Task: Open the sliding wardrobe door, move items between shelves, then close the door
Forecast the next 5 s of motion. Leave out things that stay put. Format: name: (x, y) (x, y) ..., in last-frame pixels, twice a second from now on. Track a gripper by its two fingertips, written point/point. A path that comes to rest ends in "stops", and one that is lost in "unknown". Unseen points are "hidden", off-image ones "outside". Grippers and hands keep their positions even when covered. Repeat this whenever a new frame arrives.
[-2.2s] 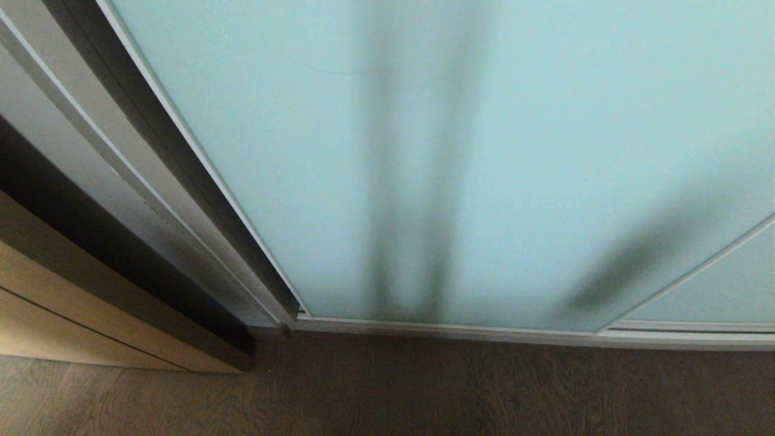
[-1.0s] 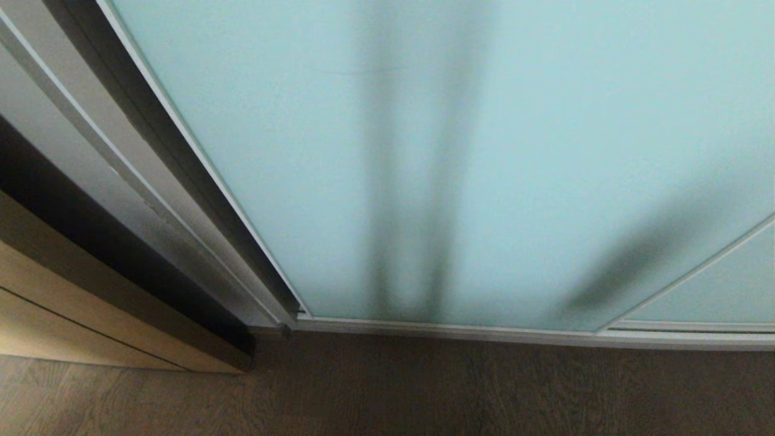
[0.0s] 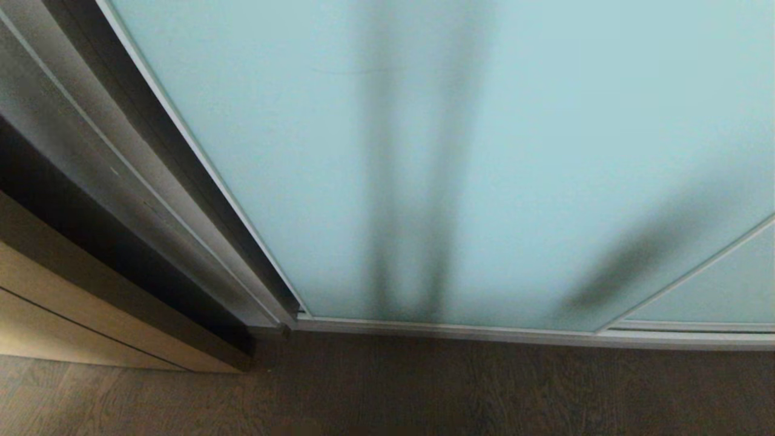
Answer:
frosted glass sliding wardrobe door: (475, 147) (475, 147) (475, 147) (475, 147) (475, 147) (477, 147) (497, 151) (533, 157) (576, 163) (616, 170) (643, 181)
black robot gripper: outside outside outside outside (107, 24)/(67, 0) (125, 24)/(87, 0) (181, 24)/(143, 0) (269, 29)/(230, 2) (377, 45)/(338, 7) (471, 92)/(435, 44) (500, 83)/(459, 43)

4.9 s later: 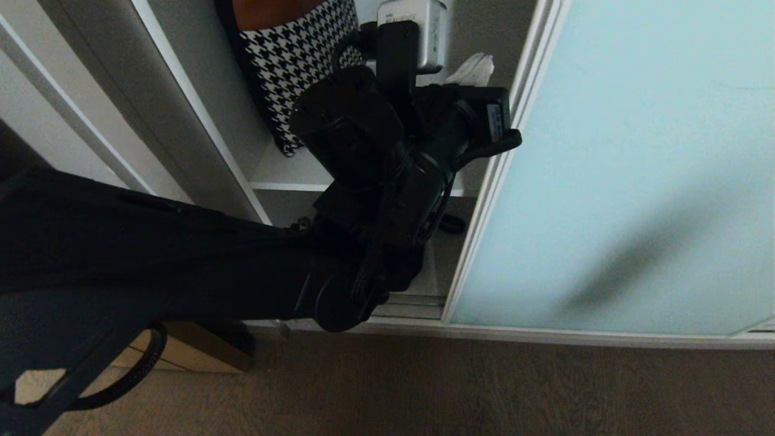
frosted glass sliding wardrobe door: (637, 178) (660, 191) (678, 204) (687, 220) (692, 233) (696, 242) (698, 250) (700, 256) stops
black fabric bag with strap: (368, 243) (368, 243) (368, 243) (368, 243) (368, 243) (368, 243) (368, 243) (368, 243) (368, 243) (367, 237) (366, 222)
black robot gripper: (532, 110)/(490, 57) (413, 7)/(371, 4) (196, 32)/(161, 28) (36, 111)/(19, 97) outside outside outside outside outside outside outside

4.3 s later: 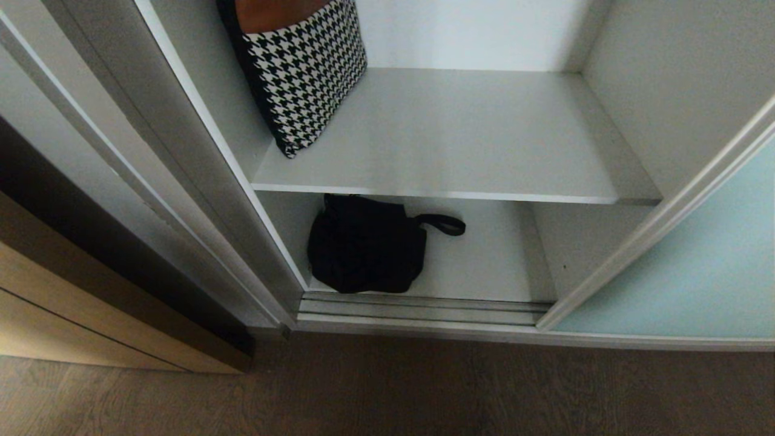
black fabric bag with strap: (368, 243) (366, 229) (365, 214) (363, 198) (359, 176) (353, 152) (350, 137) stops

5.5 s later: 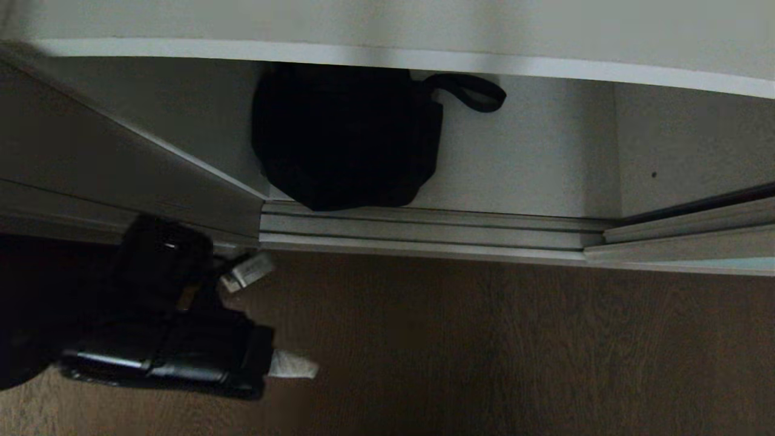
black robot gripper: (317, 372)/(312, 363) (340, 303)/(331, 290) (363, 234)/(349, 216) (379, 176)/(360, 155) (367, 161)/(341, 142) (356, 148)/(332, 131) (362, 150)/(338, 133) (365, 150)/(351, 139) (370, 152)/(362, 144) (379, 156)/(370, 148) (390, 157)/(383, 149)

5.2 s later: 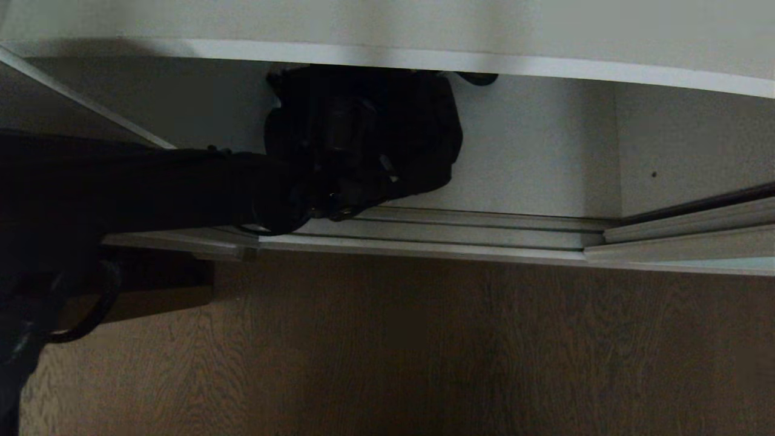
black fabric bag with strap: (364, 132) (379, 165) (387, 201) (346, 237) (265, 261) (199, 257) (146, 229) (133, 257) (170, 284) (217, 291) (258, 297)
black robot gripper: (396, 156)/(389, 149) (400, 179)/(394, 171) (386, 204)/(382, 195) (327, 229)/(324, 221) (231, 241)/(229, 233) (117, 239)/(116, 230) (31, 212)/(30, 202) outside outside outside outside

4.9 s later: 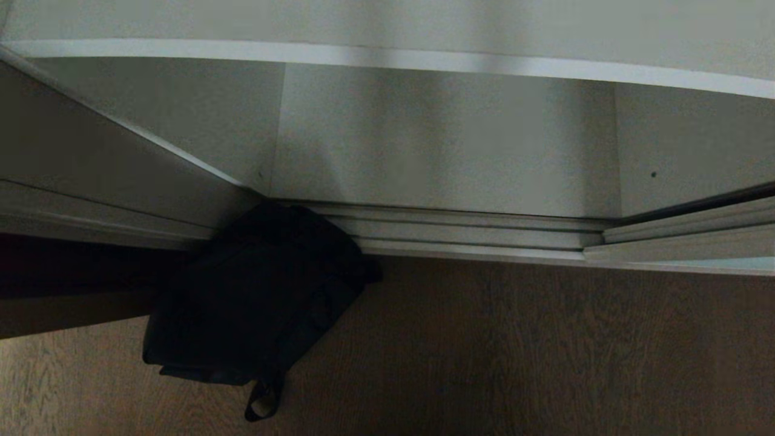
black fabric bag with strap: (258, 297) (258, 297) (258, 297) (258, 297) (258, 297) (258, 297) (258, 298) (260, 320) (260, 325) (260, 325) (265, 331)
black robot gripper: outside (114, 425)/(107, 419) (154, 398)/(148, 390) (208, 355)/(202, 346) (232, 323)/(226, 315) (257, 292)/(250, 284) (267, 295)/(261, 288) (267, 329)/(263, 323) (268, 334)/(265, 328) (269, 333)/(265, 327) (261, 332)/(248, 291)

